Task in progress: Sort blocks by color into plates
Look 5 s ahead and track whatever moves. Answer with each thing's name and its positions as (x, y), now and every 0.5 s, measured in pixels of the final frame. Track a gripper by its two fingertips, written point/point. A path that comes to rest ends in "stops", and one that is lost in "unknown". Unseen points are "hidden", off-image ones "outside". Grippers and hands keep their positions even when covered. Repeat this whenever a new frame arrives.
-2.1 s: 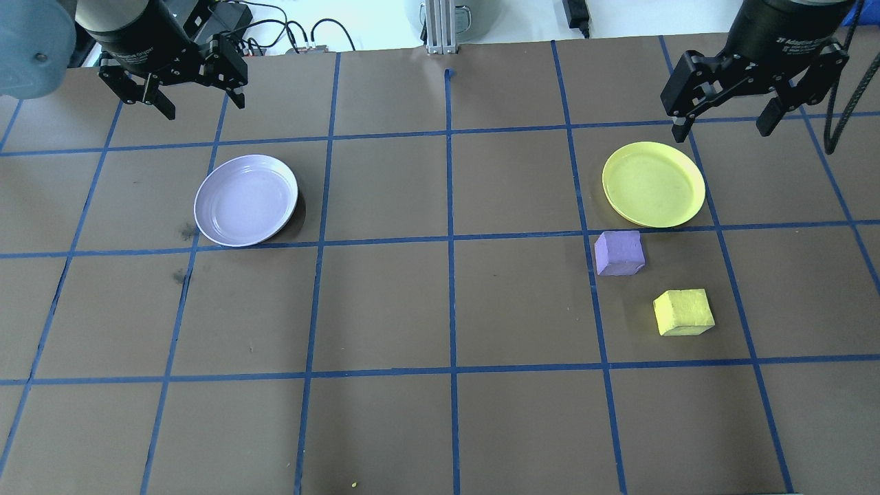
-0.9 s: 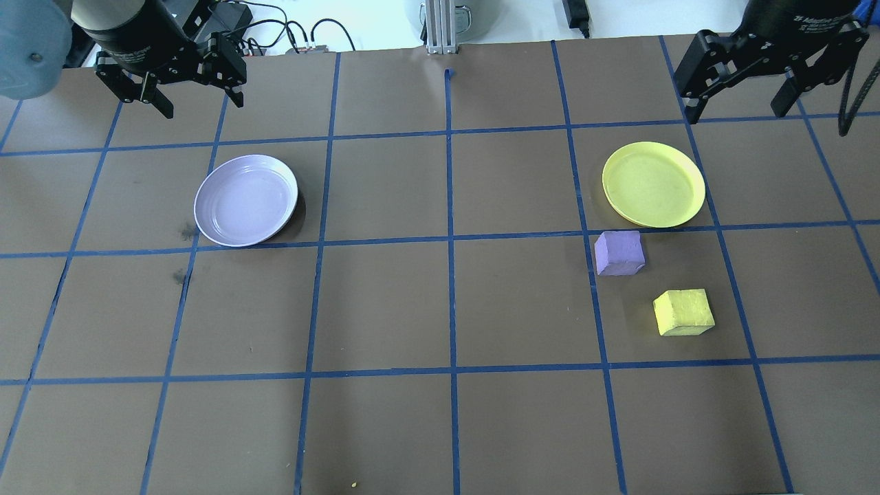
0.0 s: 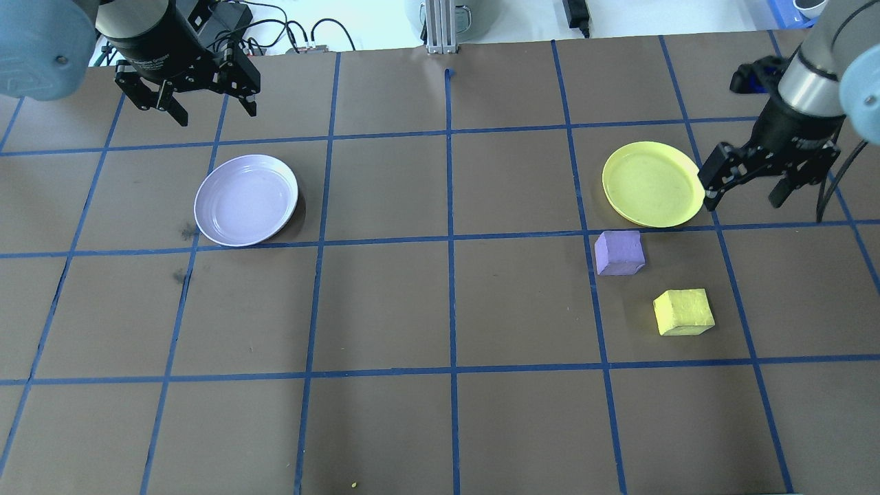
yellow block: (683, 312) (683, 312) (683, 312) (686, 310) (703, 260) (688, 197) (663, 176) (655, 177) (652, 176) (652, 176) hidden
robot's left gripper: (188, 120)/(252, 111) (203, 123)/(268, 117) (213, 128)/(278, 123) (208, 127)/(273, 123) (198, 125)/(265, 122) stops
robot's right gripper: (711, 206)/(772, 203) (680, 274)/(735, 272) (671, 305)/(711, 304) (677, 318)/(696, 317) (694, 268)/(716, 267) (675, 193)/(698, 193) (646, 173)/(688, 172) (642, 171)/(690, 171) (615, 176)/(665, 173) (599, 230)/(648, 225) (617, 266)/(617, 266)

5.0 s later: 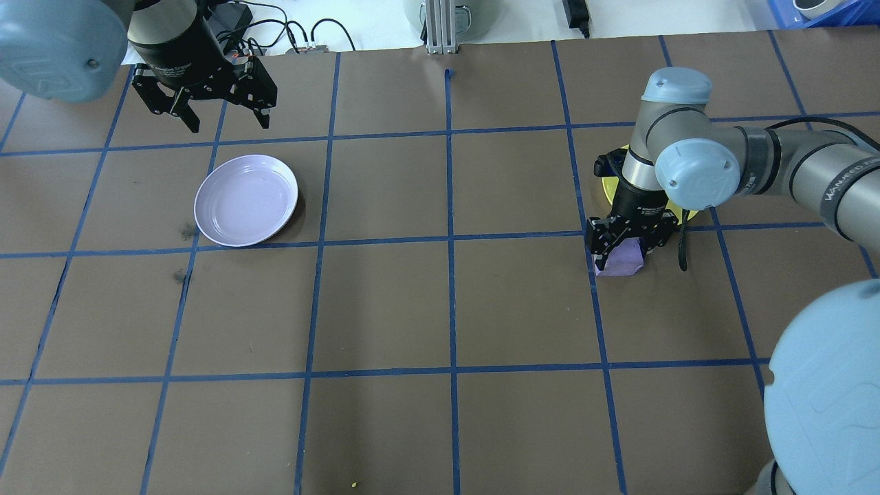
purple block: (619, 253) (600, 246) (515, 255) (418, 283) (396, 289) stops
robot's left gripper: (199, 127)/(264, 123) (197, 126)/(263, 122) (197, 126)/(264, 122) (200, 128)/(266, 123) (201, 128)/(266, 124) (213, 142)/(277, 139) (274, 173)/(335, 173) (341, 235)/(397, 232) (355, 272)/(409, 268) (362, 280)/(414, 274) (372, 287)/(414, 282)
robot's right gripper: (617, 267)/(617, 267) (612, 253)/(612, 253) (512, 265)/(516, 265) (406, 297)/(418, 297) (365, 301)/(419, 298) (376, 277)/(429, 275) (457, 213)/(515, 218) (593, 173)/(666, 180) (641, 153)/(730, 159) stops

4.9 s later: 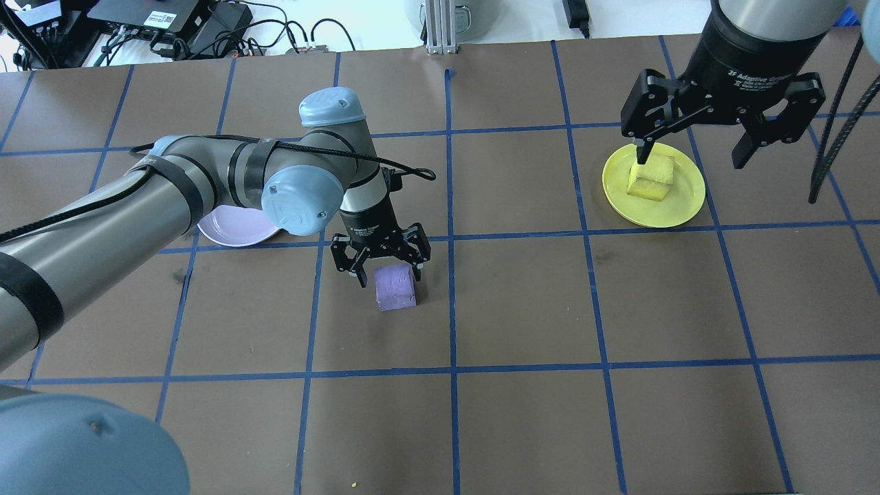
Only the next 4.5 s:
purple block: (395, 287) (394, 287) (366, 264) (298, 199) (243, 169) (236, 186) (227, 193) stops
robot's left gripper: (369, 285)/(415, 280) (396, 287)/(396, 287) (377, 273)/(377, 273) (297, 188)/(297, 188) (239, 158)/(239, 158) (229, 182)/(243, 182) (200, 183)/(245, 182) (194, 171)/(242, 169) (206, 145)/(259, 141) (201, 118)/(264, 114)

